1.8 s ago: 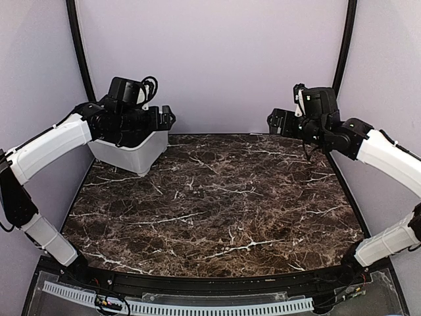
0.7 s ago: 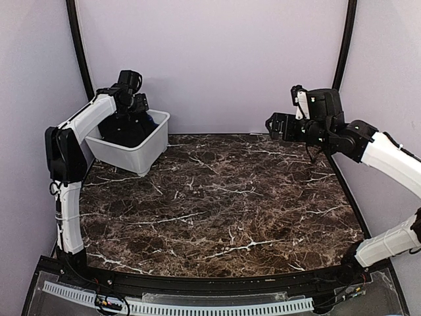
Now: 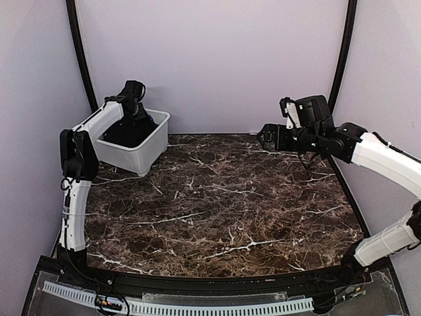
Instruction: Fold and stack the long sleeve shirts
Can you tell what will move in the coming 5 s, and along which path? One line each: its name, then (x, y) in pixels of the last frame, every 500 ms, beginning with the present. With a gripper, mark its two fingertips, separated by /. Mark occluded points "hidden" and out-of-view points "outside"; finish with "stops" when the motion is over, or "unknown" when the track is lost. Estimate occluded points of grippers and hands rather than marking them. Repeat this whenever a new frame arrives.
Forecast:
black long sleeve shirt: (127, 132) (174, 102) (210, 96) (198, 186) (197, 190) (196, 193) (220, 191) (230, 190) stops
robot's left gripper: (133, 117)/(134, 117) (160, 54)/(161, 53) (198, 43)/(199, 42) (168, 191)/(169, 191) (164, 191)/(165, 191) (166, 199)/(167, 199) (189, 213)/(197, 211) (189, 195)/(207, 192) (198, 166)/(214, 166) (214, 162)/(217, 162) (215, 161)/(215, 161)
robot's right gripper: (257, 137)/(282, 139) (254, 131)/(279, 133) (256, 123)/(282, 125) (247, 163)/(270, 161) (227, 192)/(243, 189) (235, 198)/(238, 198) (257, 159)/(257, 159) (253, 169)/(268, 168) (258, 191)/(271, 192) (260, 191)/(263, 191) (259, 181)/(259, 181)

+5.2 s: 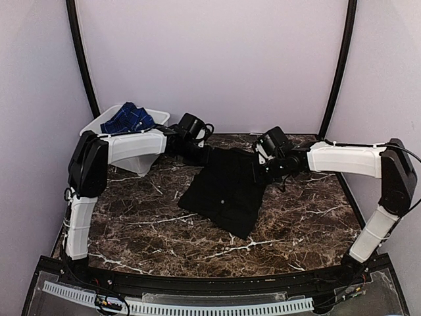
black long sleeve shirt: (228, 190) (223, 199) (214, 216) (214, 216) (228, 214) (239, 213) stops
robot's left gripper: (211, 163)/(211, 163) (174, 228)/(175, 228) (155, 215)/(174, 217) (178, 202)/(193, 204) (208, 202)/(217, 202) (207, 198)/(221, 197) (207, 173)/(224, 172) (204, 176)/(221, 175) (212, 176)/(221, 174) (215, 174)/(218, 173) (217, 160)/(218, 160)
robot's right gripper: (251, 180)/(251, 180) (224, 247)/(225, 247) (235, 224)/(251, 221) (242, 185)/(255, 187) (251, 165)/(260, 167) (253, 157)/(268, 158) (241, 168)/(256, 168) (249, 179)/(264, 178) (250, 181)/(266, 180) (250, 183)/(268, 182) (249, 187)/(268, 186)

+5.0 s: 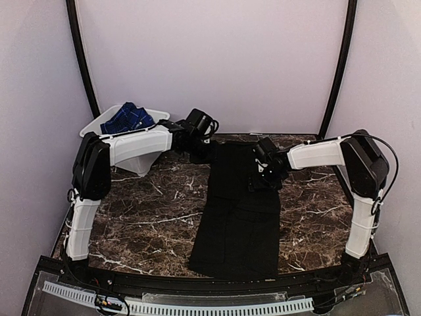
black long sleeve shirt: (239, 213) (238, 211) (238, 211) (238, 211) (238, 210) (238, 205) (240, 198) (249, 195) (250, 200) (251, 203) (251, 203)
robot's left gripper: (216, 160)/(217, 160) (205, 152)/(205, 152) (203, 156)/(203, 156) (199, 156)/(200, 156) (190, 151)/(190, 151) (162, 120)/(162, 120) (137, 95)/(138, 95) (129, 69)/(130, 69) (176, 105)/(176, 105) (182, 162)/(195, 161) (191, 174)/(201, 172)
robot's right gripper: (249, 188)/(267, 187) (255, 185)/(266, 184) (238, 187)/(256, 185) (246, 190)/(254, 189) (262, 185)/(262, 185) (302, 156)/(302, 156) (346, 119)/(346, 119) (352, 101)/(352, 101) (316, 137)/(320, 137) (282, 160)/(291, 161) (281, 174)/(288, 175)

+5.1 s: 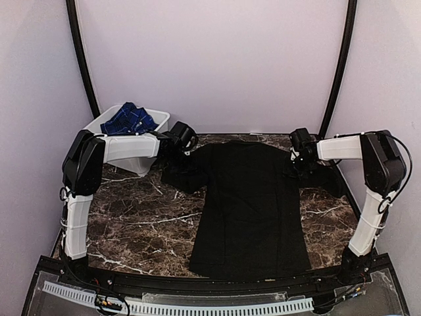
black long sleeve shirt: (251, 203) (251, 202) (255, 199) (255, 199) (255, 199) (255, 199) (255, 199) (241, 201) (232, 202) stops
robot's left gripper: (189, 173)/(199, 171) (168, 165)/(176, 163) (168, 154)/(179, 153) (189, 156)/(205, 157) (192, 203)/(206, 201) (200, 179)/(208, 176) (198, 177)/(204, 174) (181, 171)/(187, 169) (180, 164)/(192, 163) (199, 164)/(213, 165) (196, 169)/(210, 170)
robot's right gripper: (283, 175)/(290, 177) (292, 177)/(298, 179) (299, 170)/(306, 172) (284, 164)/(294, 166) (273, 172)/(283, 173) (272, 171)/(281, 172) (271, 175)/(280, 176) (277, 179)/(286, 180) (278, 179)/(288, 180) (301, 158)/(315, 161) (305, 163)/(324, 165)

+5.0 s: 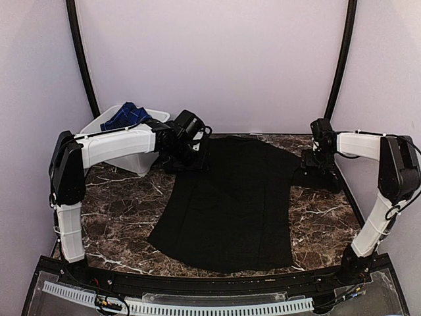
robot's left gripper: (196, 169)/(210, 170) (197, 170)/(211, 171) (198, 170)/(211, 170) (195, 165)/(209, 164) (187, 176)/(201, 171) (212, 188)/(222, 170) (225, 185)/(232, 169) (228, 177)/(229, 175) (225, 167)/(225, 167) (218, 127)/(218, 127) (194, 119)/(195, 119)
robot's right gripper: (304, 164)/(323, 166) (314, 173)/(317, 174) (333, 135)/(333, 135) (260, 117)/(260, 117) (236, 166)/(236, 166) (237, 156)/(237, 156) (240, 163)/(240, 163) (242, 168)/(242, 168) (247, 173)/(263, 171) (283, 161)/(299, 166) (283, 163)/(296, 169)

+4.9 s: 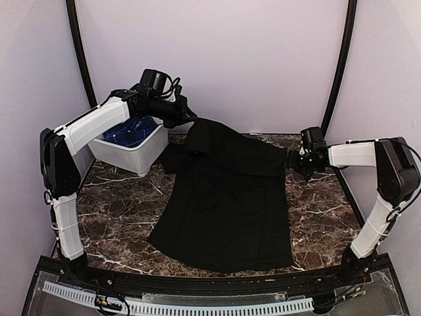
black long sleeve shirt: (226, 200) (226, 200) (231, 200) (237, 200) (237, 200) (237, 200) (237, 199) (237, 199) (237, 199) (234, 199) (226, 196)
robot's left gripper: (197, 119)/(197, 119) (190, 121)/(191, 120) (190, 124)/(190, 124) (200, 127)/(201, 127) (201, 126)/(202, 125) (203, 125)/(204, 124) (203, 125)/(204, 124) (204, 125)/(204, 125) (205, 126)/(205, 125) (206, 120)/(206, 119) (192, 89)/(192, 89)
robot's right gripper: (284, 163)/(297, 169) (279, 174)/(289, 179) (279, 172)/(279, 173) (289, 169)/(291, 170) (285, 188)/(296, 192) (294, 235)/(303, 238) (300, 245)/(307, 250) (302, 244)/(311, 251) (303, 249)/(309, 252) (301, 238)/(301, 238) (268, 226)/(268, 226)

